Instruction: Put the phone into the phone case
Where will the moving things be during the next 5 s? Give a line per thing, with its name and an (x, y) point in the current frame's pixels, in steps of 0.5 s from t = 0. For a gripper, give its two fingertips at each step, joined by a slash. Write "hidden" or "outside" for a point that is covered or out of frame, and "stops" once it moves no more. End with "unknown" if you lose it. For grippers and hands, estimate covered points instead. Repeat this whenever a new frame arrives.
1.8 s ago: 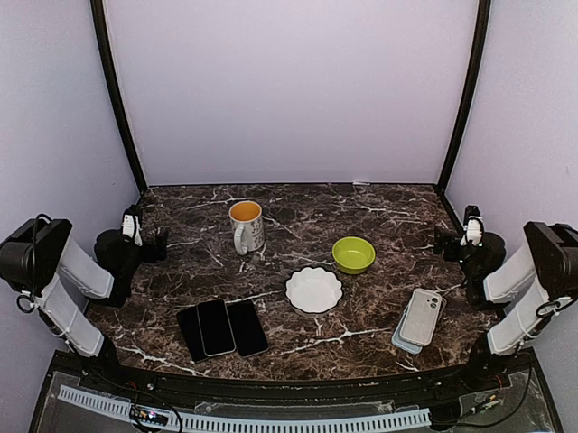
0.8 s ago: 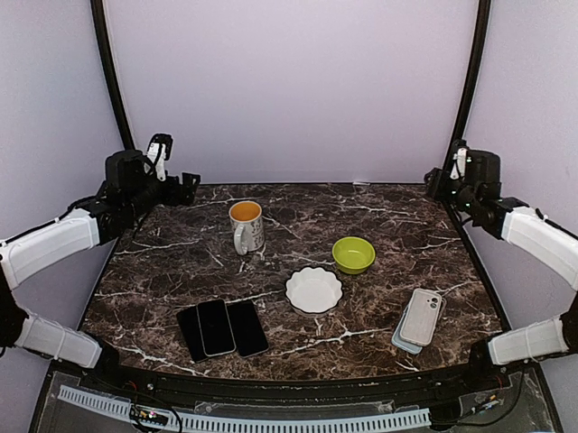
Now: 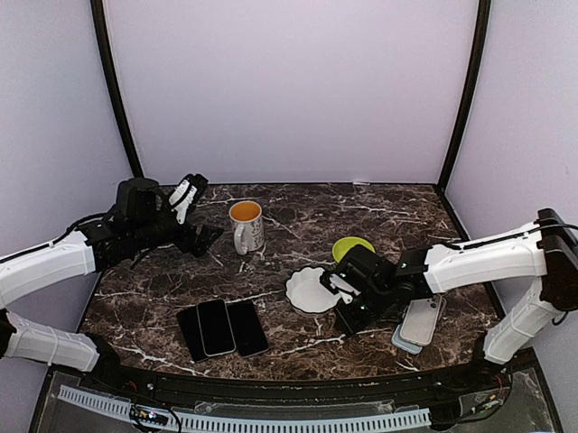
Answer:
white scalloped bowl: (313, 290) (304, 280) (295, 253) (289, 228) stops
green bowl: (353, 255) (353, 255) (353, 255) (353, 255) (353, 255) (360, 253) (378, 247) (408, 239) stops
robot's right gripper: (337, 326)/(337, 326) (317, 319)/(317, 319) (296, 277)/(296, 277) (295, 246)/(295, 246) (314, 251)/(314, 251) (326, 260)/(326, 260) (356, 258)/(356, 258) (385, 246)/(385, 246) (376, 244)/(404, 239) (404, 295)/(423, 297) (405, 301)/(416, 302)

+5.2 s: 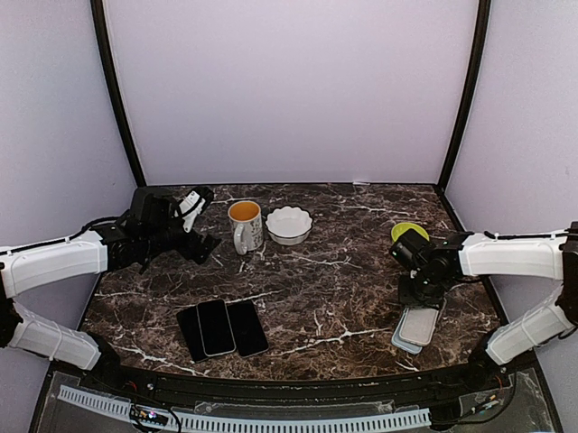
off-white phone case: (421, 317) (413, 307) (398, 297) (343, 306) stops
black phone: (247, 328) (247, 328) (247, 328) (247, 328) (247, 328) (247, 328) (247, 328) (247, 324) (247, 323) (249, 321) (273, 325)
robot's right gripper: (408, 301)/(414, 301) (408, 302)/(408, 302) (379, 278)/(379, 278) (321, 291)/(328, 290) (250, 311)/(278, 299) (233, 342)/(267, 321) (239, 360)/(267, 340) (267, 355)/(291, 340) (237, 318)/(267, 304) (232, 315)/(260, 300) (259, 322)/(290, 304)

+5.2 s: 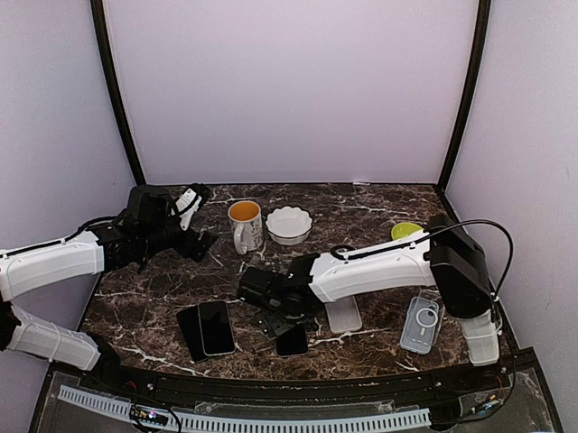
black phone: (289, 328) (296, 331) (298, 332) (298, 333) (303, 306) (328, 294) (343, 295) (341, 303) stops
robot's left gripper: (188, 215)/(217, 237) (189, 215)/(217, 237) (189, 215)/(217, 238) (190, 215)/(218, 238) (190, 216)/(218, 238) (195, 221)/(223, 243) (265, 237)/(294, 253) (274, 252)/(305, 264) (270, 249)/(302, 261) (266, 244)/(298, 258) (263, 242)/(296, 256)
robot's right gripper: (273, 328)/(306, 308) (283, 335)/(316, 320) (283, 336)/(311, 323) (284, 336)/(310, 323) (279, 305)/(307, 295) (330, 286)/(357, 280) (327, 289)/(354, 284) (326, 297)/(353, 291) (326, 302)/(353, 295) (325, 304)/(360, 296) (335, 296)/(364, 290)

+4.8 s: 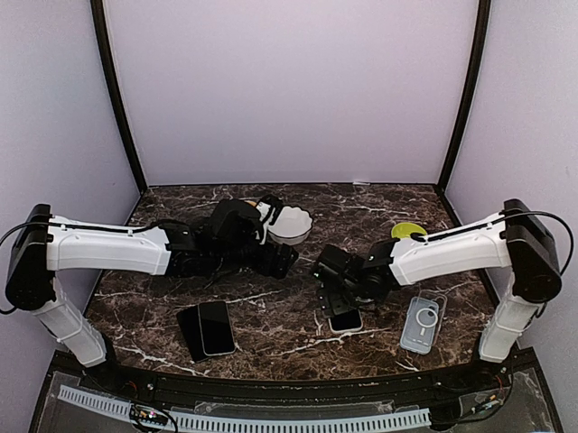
off-white phone case: (341, 306) (341, 306) (341, 306) (341, 306) (341, 306) (341, 305) (334, 290) (315, 237) (317, 234) (317, 233) (311, 240)
black phone: (341, 305) (341, 305) (341, 305) (341, 305) (341, 305) (341, 304) (334, 290) (316, 237) (318, 234) (317, 233) (311, 240)
robot's left gripper: (264, 241)/(297, 256) (264, 244)/(296, 259) (262, 242)/(295, 258) (257, 236)/(291, 253) (255, 239)/(288, 256) (254, 240)/(288, 257) (257, 241)/(291, 259) (266, 212)/(293, 217) (285, 218)/(303, 221) (304, 220)/(307, 221) (300, 227)/(303, 229)
robot's right gripper: (327, 303)/(363, 293) (350, 307)/(362, 304) (355, 312)/(359, 312) (339, 301)/(375, 292) (327, 318)/(362, 308) (331, 317)/(355, 310) (324, 306)/(350, 298) (302, 255)/(330, 244) (305, 254)/(333, 241) (303, 255)/(332, 241) (306, 257)/(340, 233)

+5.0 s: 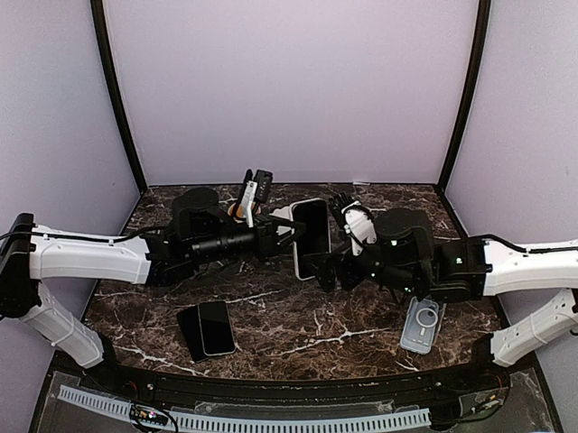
off-white phone case: (312, 239) (304, 253) (303, 260) (302, 261) (300, 267) (302, 265) (303, 260) (301, 261) (296, 253) (304, 249) (330, 244)
black phone: (312, 239) (304, 255) (303, 261) (302, 263) (300, 268) (302, 266) (303, 261) (301, 262) (296, 254) (304, 250) (330, 244)
robot's left gripper: (301, 226)/(304, 227) (292, 242)/(292, 248) (291, 237)/(291, 255) (286, 233)/(286, 237) (286, 237)/(286, 242) (286, 230)/(286, 244) (292, 241)/(293, 249) (291, 251)/(291, 255) (283, 236)/(284, 240) (261, 218)/(280, 240) (224, 228)/(256, 237)
robot's right gripper: (304, 258)/(339, 235) (310, 252)/(316, 231) (310, 255)/(310, 251) (310, 257)/(309, 242) (309, 243)/(309, 241) (310, 242)/(310, 238) (314, 237)/(314, 233) (313, 244)/(314, 223) (308, 254)/(308, 251) (319, 245)/(320, 244) (341, 242)/(343, 242)

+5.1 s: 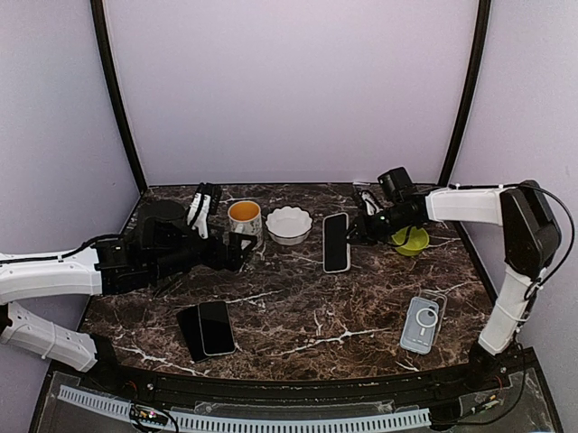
off-white phone case: (336, 243) (336, 250) (338, 253) (340, 256) stops
clear case with white ring: (425, 318) (425, 318) (425, 318) (425, 318) (425, 318) (425, 318) (425, 318) (425, 318) (434, 297) (410, 299) (366, 311)
black phone: (336, 243) (336, 250) (338, 253) stops
robot's left gripper: (223, 230)/(255, 239) (221, 231)/(253, 240) (221, 231)/(253, 241) (221, 232)/(254, 242) (221, 232)/(253, 242) (220, 234)/(253, 244) (219, 238)/(251, 249) stops
robot's right gripper: (342, 240)/(343, 241) (341, 246)/(344, 247) (344, 248)/(350, 250) (349, 253)/(357, 255) (353, 253)/(365, 252) (370, 260)/(404, 250) (407, 282)/(430, 280) (413, 290)/(427, 293) (421, 291)/(421, 291) (396, 267)/(397, 267) (338, 290)/(339, 290)

